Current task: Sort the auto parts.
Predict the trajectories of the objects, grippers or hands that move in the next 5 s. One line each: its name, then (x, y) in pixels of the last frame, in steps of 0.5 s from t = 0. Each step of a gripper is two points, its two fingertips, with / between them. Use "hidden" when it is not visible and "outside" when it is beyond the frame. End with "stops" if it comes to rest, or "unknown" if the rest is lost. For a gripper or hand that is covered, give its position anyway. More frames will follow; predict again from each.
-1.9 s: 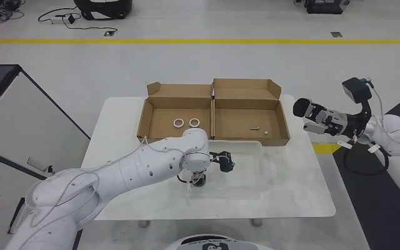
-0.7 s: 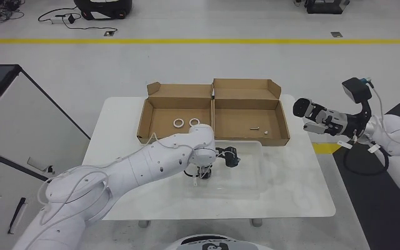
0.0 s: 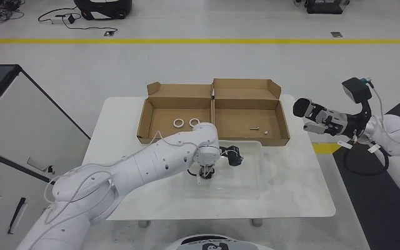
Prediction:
metal flange hub: (206, 174) (206, 174) (206, 174) (206, 174) (206, 174) (208, 173) (213, 170) (213, 161) (213, 149) (214, 137) (211, 126)
robot's left gripper: (206, 163)/(208, 180) (205, 163)/(207, 180) (205, 163)/(206, 179) (204, 164)/(206, 178) (205, 164)/(206, 179) (206, 169)/(207, 173) (212, 166)/(212, 172) (210, 156)/(210, 161) (206, 143)/(204, 148) (212, 132)/(211, 138) (212, 121)/(211, 129)

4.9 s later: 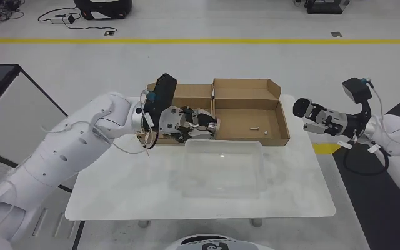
metal flange hub: (214, 126) (190, 122) (178, 119) (166, 111) (127, 109) (106, 114) (143, 119) (83, 111) (96, 113) (129, 114) (95, 98)
robot's left gripper: (213, 123)/(212, 131) (186, 116)/(184, 126) (176, 112)/(175, 123) (172, 106)/(171, 117) (128, 99)/(124, 115) (107, 104)/(103, 121) (142, 111)/(140, 124) (86, 100)/(81, 118) (97, 103)/(93, 121) (138, 108)/(136, 121) (93, 88)/(88, 103)

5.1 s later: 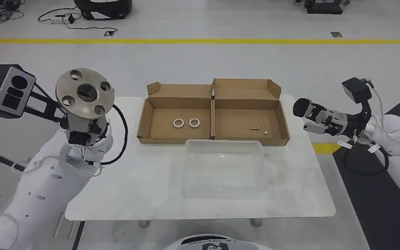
metal flange hub: (85, 94) (80, 94) (121, 92) (163, 91) (204, 89) (217, 99) (224, 102) (204, 91) (183, 103) (174, 111) (166, 118)
robot's left gripper: (87, 86)/(83, 101) (82, 85)/(78, 101) (82, 85)/(78, 101) (158, 100)/(156, 113) (203, 82)/(203, 94) (227, 97)/(227, 105) (222, 99)/(222, 106) (202, 88)/(203, 93) (179, 100)/(180, 105) (170, 109)/(171, 113) (165, 116)/(166, 119)

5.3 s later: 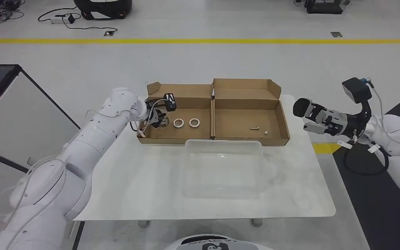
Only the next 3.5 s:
robot's left gripper: (162, 118)/(163, 122) (161, 121)/(162, 125) (159, 114)/(162, 128) (166, 98)/(172, 127) (188, 92)/(193, 124) (177, 92)/(181, 134) (153, 89)/(160, 135) (153, 89)/(160, 135)

